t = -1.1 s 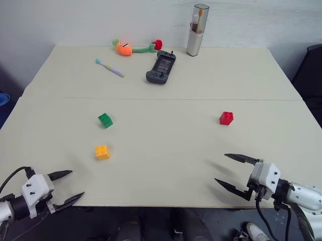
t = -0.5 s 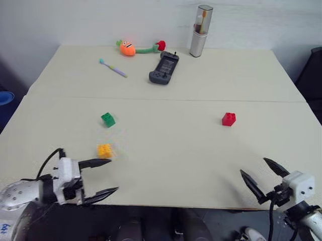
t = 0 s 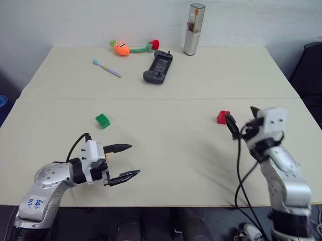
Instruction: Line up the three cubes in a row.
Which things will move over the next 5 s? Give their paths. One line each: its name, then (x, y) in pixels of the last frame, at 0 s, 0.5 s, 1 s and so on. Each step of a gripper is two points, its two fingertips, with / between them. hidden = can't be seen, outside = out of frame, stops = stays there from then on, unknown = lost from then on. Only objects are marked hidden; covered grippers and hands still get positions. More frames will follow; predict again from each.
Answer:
red cube: (223, 117) (215, 128) (202, 140) (189, 153) (187, 152) (191, 152) (190, 152) (189, 151) (190, 151) stops
green cube: (103, 121) (104, 120) (104, 120) (104, 120) (103, 121) (109, 119) (108, 119) (112, 114) (136, 128) (162, 152) (162, 151)
yellow cube: (101, 153) (102, 153) (102, 153) (102, 153) (100, 153) (105, 150) (104, 151) (103, 151) (105, 150) stops
left gripper: (132, 146)/(140, 170) (133, 146)/(142, 171) (131, 148)/(139, 172) (128, 150)/(137, 174) (111, 147)/(122, 169) (59, 129)/(79, 140) (85, 113)/(99, 124) (109, 109)/(117, 118) (135, 124)/(139, 134) (162, 146)/(163, 158) (158, 140)/(159, 156)
right gripper: (251, 106)/(226, 113) (226, 118)/(211, 122) (204, 132)/(198, 140) (182, 146)/(184, 157) (186, 127)/(188, 154) (210, 127)/(201, 153) (214, 126)/(201, 150) (217, 131)/(204, 155) (223, 139)/(212, 165) (228, 145)/(220, 173) (226, 143)/(219, 171)

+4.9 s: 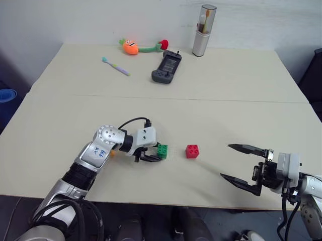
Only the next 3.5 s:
yellow cube: (107, 149) (105, 150) (107, 149) (103, 151) (116, 148) (128, 145) (127, 148) (126, 151)
left gripper: (162, 145)/(163, 159) (141, 122)/(143, 145) (83, 142)/(92, 162) (90, 144)/(98, 162) (115, 141)/(118, 155) (121, 139)/(122, 152) (105, 143)/(107, 160) (90, 147)/(92, 168)
right gripper: (227, 145)/(220, 173) (220, 137)/(213, 164) (204, 135)/(199, 165) (200, 135)/(196, 165) (206, 137)/(201, 167) (214, 138)/(209, 167) (227, 137)/(224, 166) (241, 137)/(238, 165)

